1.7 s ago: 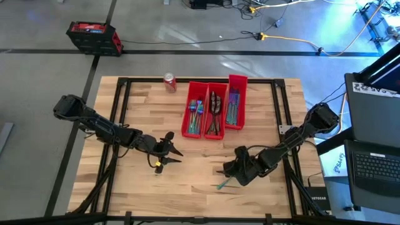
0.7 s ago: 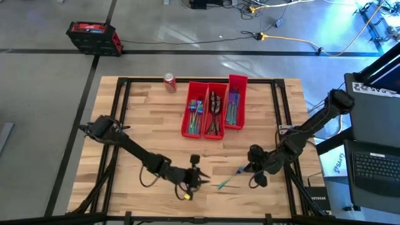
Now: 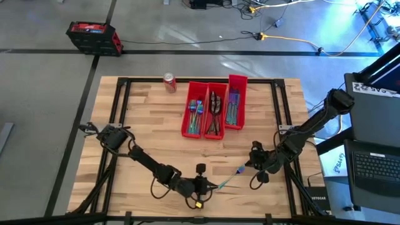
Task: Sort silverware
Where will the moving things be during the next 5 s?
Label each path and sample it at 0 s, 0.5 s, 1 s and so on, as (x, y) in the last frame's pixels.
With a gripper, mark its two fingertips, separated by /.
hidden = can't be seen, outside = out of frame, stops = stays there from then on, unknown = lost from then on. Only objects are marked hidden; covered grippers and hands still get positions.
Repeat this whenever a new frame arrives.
robot's left gripper: (217, 187)/(217, 187) (218, 187)/(218, 187) (218, 187)/(218, 187) (216, 186)/(216, 187) (217, 189)/(221, 190) (216, 189)/(220, 186) (215, 182)/(219, 180) (218, 178)/(222, 175) (217, 179)/(221, 177) stops

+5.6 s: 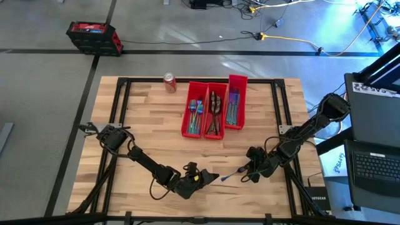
robot's left gripper: (214, 178)/(219, 176) (218, 177)/(224, 175) (222, 182)/(229, 179) (226, 185)/(233, 182) (228, 181)/(234, 177) (228, 183)/(232, 181) (229, 182)/(232, 180) stops

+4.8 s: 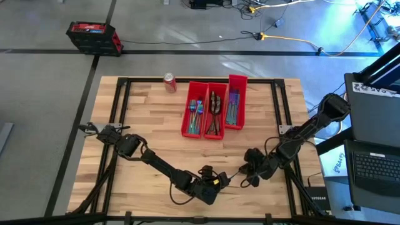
iridescent fork: (234, 175) (232, 173) (229, 169) (216, 158) (209, 149) (199, 134) (198, 118) (198, 108) (199, 108) (199, 109) (198, 112)
robot's left gripper: (230, 179)/(230, 179) (228, 178)/(228, 178) (225, 176)/(225, 176) (212, 167)/(212, 167) (205, 158)/(205, 158) (196, 144)/(196, 144) (198, 127)/(198, 127) (199, 114)/(199, 114) (201, 112)/(201, 112) stops
robot's right gripper: (242, 172)/(242, 169) (241, 165)/(242, 160) (244, 156)/(244, 152) (244, 155)/(244, 150) (243, 153)/(244, 148) (243, 153)/(244, 149) (243, 153)/(244, 149) (244, 154)/(244, 150) (244, 155)/(245, 150) (244, 157)/(245, 153) (247, 163)/(247, 158)

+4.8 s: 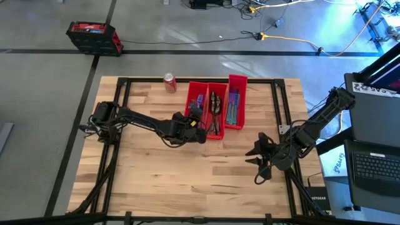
robot's left gripper: (199, 112)/(199, 112) (198, 111)/(199, 108) (195, 130)/(198, 127) (193, 136)/(197, 133) (191, 133)/(197, 132) (196, 127)/(198, 128) (195, 132)/(195, 132) (195, 134)/(195, 134) (195, 134)/(195, 134) (196, 130)/(196, 130) (196, 114)/(196, 114)
robot's right gripper: (246, 161)/(246, 156) (249, 167)/(248, 163) (249, 168)/(248, 163) (244, 165)/(244, 161) (244, 165)/(244, 161) (243, 164)/(243, 159) (243, 162)/(243, 157) (241, 157)/(242, 152) (241, 156)/(242, 152) (241, 156)/(242, 151) (242, 142)/(244, 138)

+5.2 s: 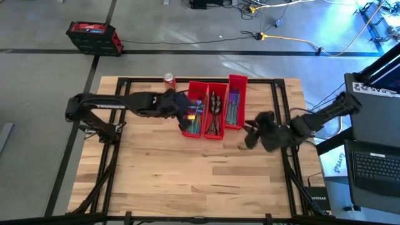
red bin with knives: (236, 102) (236, 102) (236, 102) (236, 102) (236, 103) (237, 106) (236, 110) stops
robot's left gripper: (189, 109)/(189, 109) (195, 123)/(195, 123) (179, 118)/(179, 118) (175, 119)/(175, 119) (176, 114)/(176, 114) (175, 110)/(175, 110) (175, 108)/(175, 108) stops
robot's right gripper: (242, 126)/(245, 123) (247, 103)/(253, 101) (238, 100)/(249, 99) (238, 103)/(247, 103) (243, 106)/(247, 106) (245, 109)/(245, 109) (245, 115)/(245, 115) (244, 115)/(244, 115) (243, 116)/(243, 116) (241, 116)/(246, 116) (240, 105)/(249, 104)

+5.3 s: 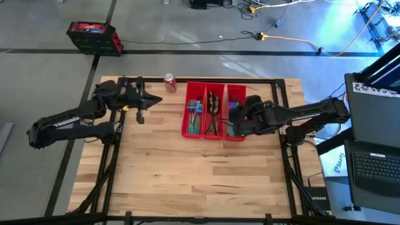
robot's left gripper: (163, 99)/(163, 99) (152, 104)/(152, 104) (152, 112)/(152, 112) (152, 114)/(152, 114) (153, 119)/(153, 119) (152, 123)/(152, 123) (152, 123)/(152, 123) (149, 125)/(149, 125) (148, 133)/(148, 133) (152, 125)/(152, 125) (153, 122)/(153, 122)
robot's right gripper: (239, 101)/(248, 99) (235, 110)/(237, 108) (237, 119)/(237, 119) (241, 125)/(241, 125) (246, 131)/(246, 131) (248, 134)/(248, 134) (247, 135)/(247, 135) (247, 133)/(247, 133) (247, 133)/(247, 133) (247, 131)/(247, 131) (247, 130)/(247, 130)

